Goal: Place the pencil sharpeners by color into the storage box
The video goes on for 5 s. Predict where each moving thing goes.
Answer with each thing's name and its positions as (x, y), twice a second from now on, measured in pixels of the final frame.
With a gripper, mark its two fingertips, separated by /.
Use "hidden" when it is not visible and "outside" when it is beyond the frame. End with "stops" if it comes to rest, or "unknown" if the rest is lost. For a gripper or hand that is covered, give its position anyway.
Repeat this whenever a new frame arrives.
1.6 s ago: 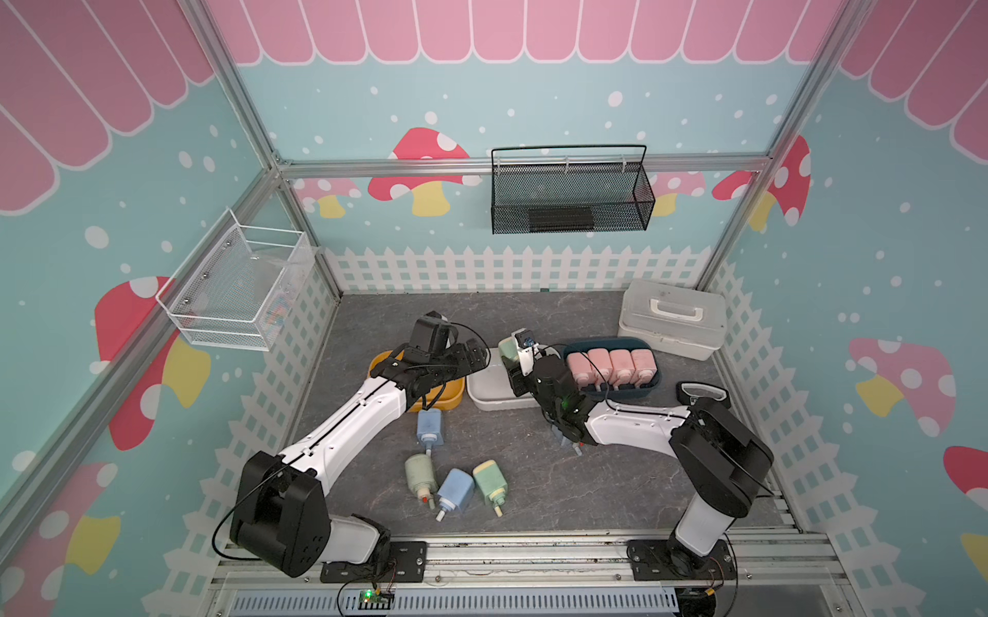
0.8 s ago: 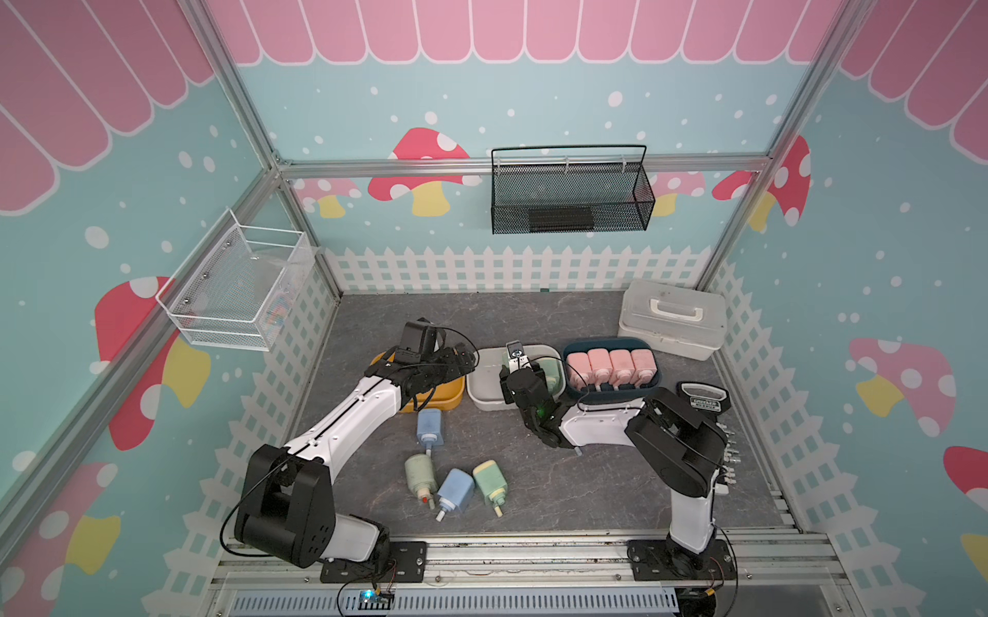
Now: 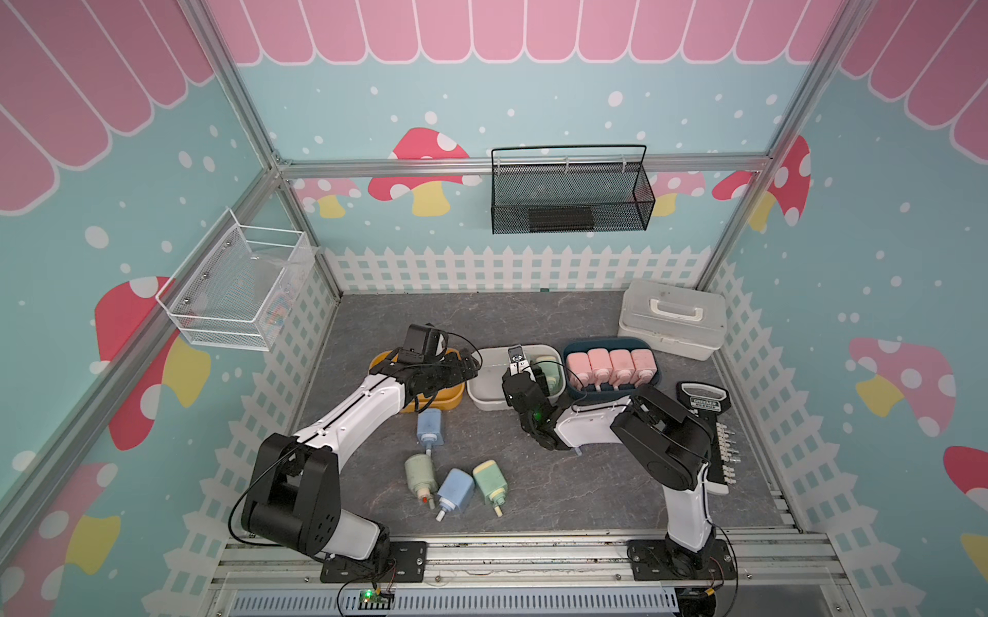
robot's left gripper: (446, 380)/(478, 366) (448, 383)/(479, 369) (448, 384)/(479, 370) (448, 384)/(479, 370) (449, 386)/(480, 372) (449, 387)/(479, 373) (448, 387)/(478, 372) (449, 388)/(479, 372) (455, 382)/(484, 367) (462, 384)/(490, 369) (466, 386)/(494, 371)
robot's right gripper: (511, 369)/(530, 364) (512, 370)/(531, 365) (511, 371)/(533, 366) (506, 364)/(531, 358) (499, 367)/(533, 349) (507, 369)/(538, 348) (514, 368)/(543, 348) stops

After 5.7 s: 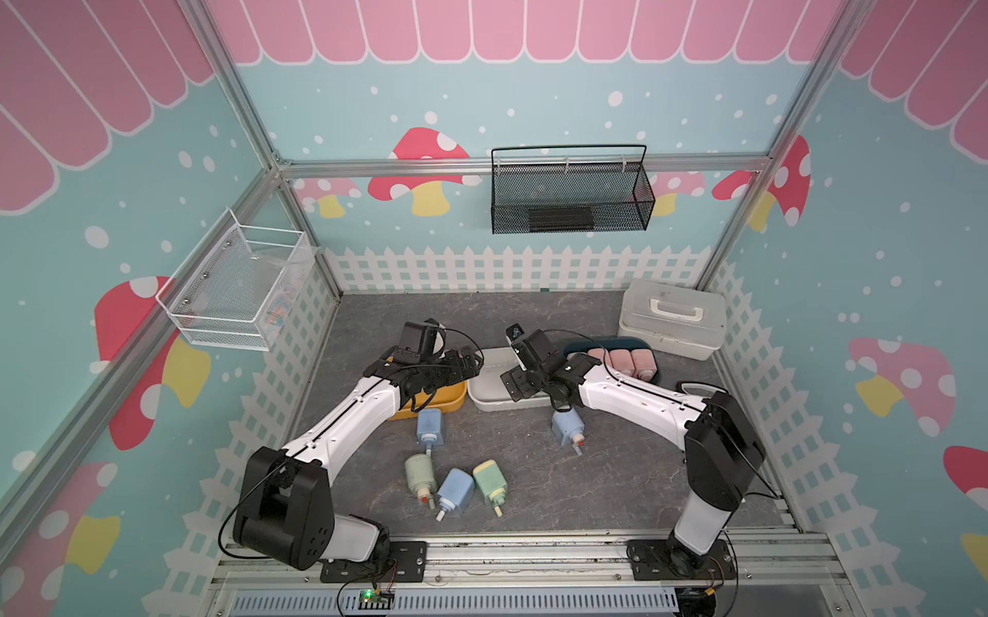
green and yellow pencil sharpener: (491, 483) (491, 483) (491, 483) (491, 483) (491, 483) (491, 483) (493, 479) (498, 468) (503, 458) (502, 433) (499, 400)
robot's left gripper: (450, 376)/(481, 363) (443, 385)/(476, 373) (439, 388)/(472, 374) (440, 390)/(473, 376) (441, 393)/(473, 378) stops
robot's right gripper: (509, 380)/(542, 360) (492, 426)/(518, 401) (486, 483)/(507, 447) (484, 497)/(506, 458) (496, 488)/(520, 451) (486, 493)/(508, 456) (485, 484)/(504, 456) (488, 481)/(501, 461) (499, 471)/(512, 451) (495, 448)/(510, 430) (490, 406)/(508, 395)

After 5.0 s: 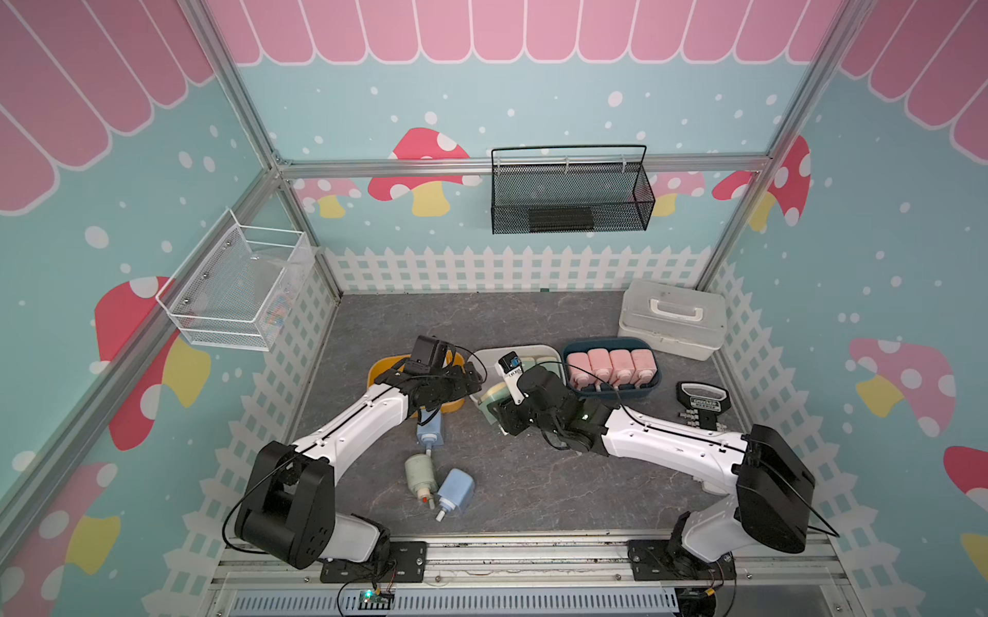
green and yellow pencil sharpener: (499, 400) (506, 378) hidden hidden hidden (497, 379) stops
robot's right gripper: (490, 406)/(508, 395) (497, 385)/(517, 377) (496, 368)/(517, 361) (495, 364)/(516, 359) (498, 362)/(519, 357) (492, 367)/(513, 362) (488, 367)/(508, 362) (490, 374)/(509, 369) stops

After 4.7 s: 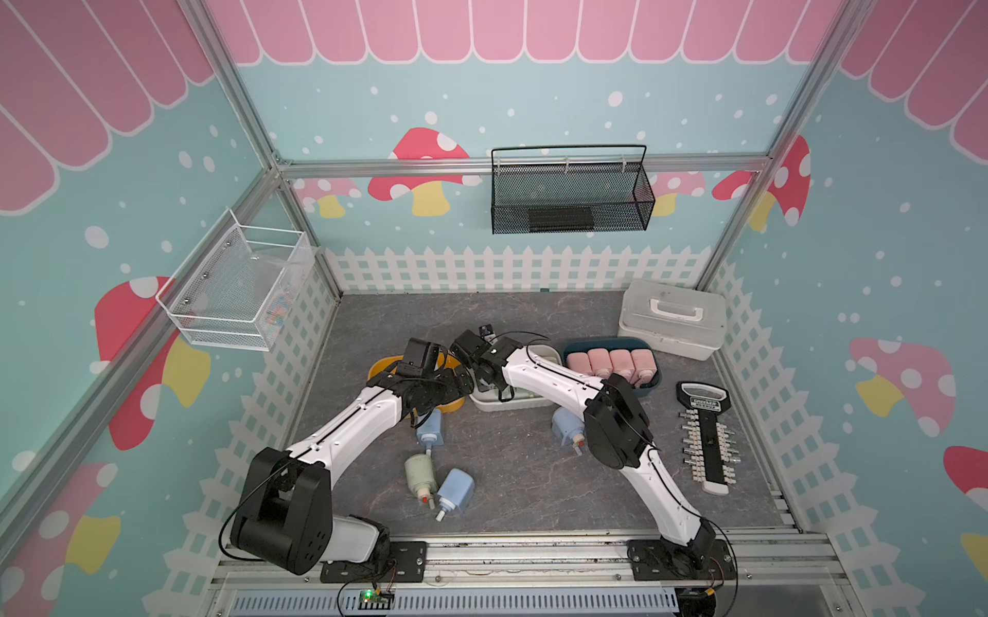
robot's left gripper: (439, 398)/(472, 383) (438, 398)/(471, 383) (438, 398)/(471, 383) (438, 398)/(471, 383) (438, 398)/(471, 383) (438, 399)/(471, 383) (438, 399)/(471, 383) (438, 399)/(471, 383) (437, 396)/(469, 380) (413, 419)/(449, 401) (391, 452)/(430, 432)

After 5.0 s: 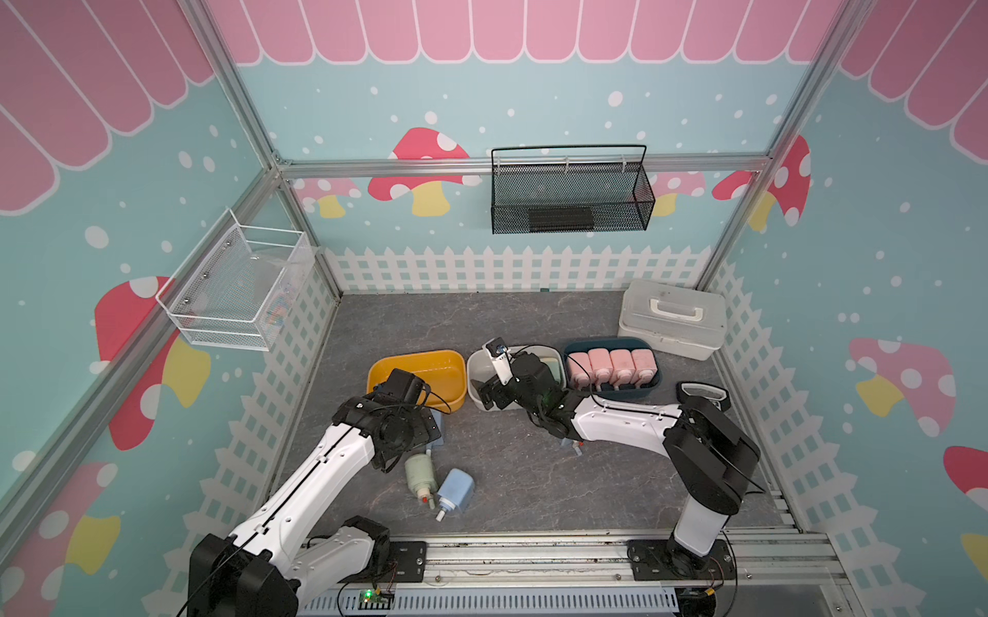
sage green pencil sharpener: (420, 477) (420, 477) (420, 477) (421, 478) (421, 480) (421, 480) (414, 473) (411, 453) (426, 422) (454, 399) (482, 383)
robot's left gripper: (391, 452)/(430, 432) (398, 477)/(440, 461) (400, 485)/(435, 471) (408, 481)/(440, 469) (409, 481)/(435, 472) (409, 481)/(433, 473) (398, 472)/(422, 463) (391, 455)/(416, 445) (408, 411)/(434, 404) (451, 387)/(475, 383) (479, 378)/(500, 375)
robot's right gripper: (473, 380)/(504, 358) (473, 379)/(504, 355) (476, 382)/(507, 358) (478, 381)/(509, 358) (479, 380)/(511, 357) (479, 380)/(511, 357) (481, 385)/(512, 360) (481, 388)/(510, 360) (487, 392)/(516, 362) (504, 386)/(538, 361) (530, 391)/(566, 371)

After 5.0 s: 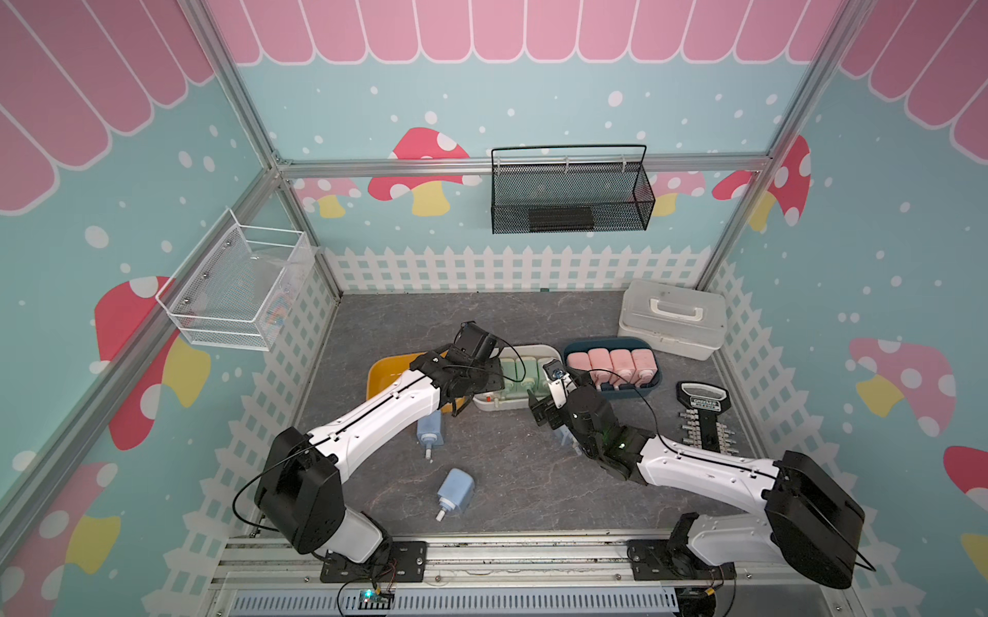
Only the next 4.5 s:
robot's left gripper: (479, 378)/(500, 375) (478, 369)/(499, 367) (483, 366)/(504, 365) (474, 366)/(495, 364) (473, 367)/(494, 365) (473, 372)/(494, 370) (472, 374)/(496, 372) (470, 370)/(501, 367) (441, 373)/(481, 370) (414, 403)/(455, 395)
robot's right gripper: (530, 391)/(566, 371) (541, 394)/(578, 375) (541, 399)/(578, 378) (544, 401)/(580, 379) (544, 401)/(580, 379) (544, 403)/(580, 380) (544, 403)/(579, 381) (544, 404)/(579, 381) (533, 404)/(567, 379) (509, 407)/(537, 376)

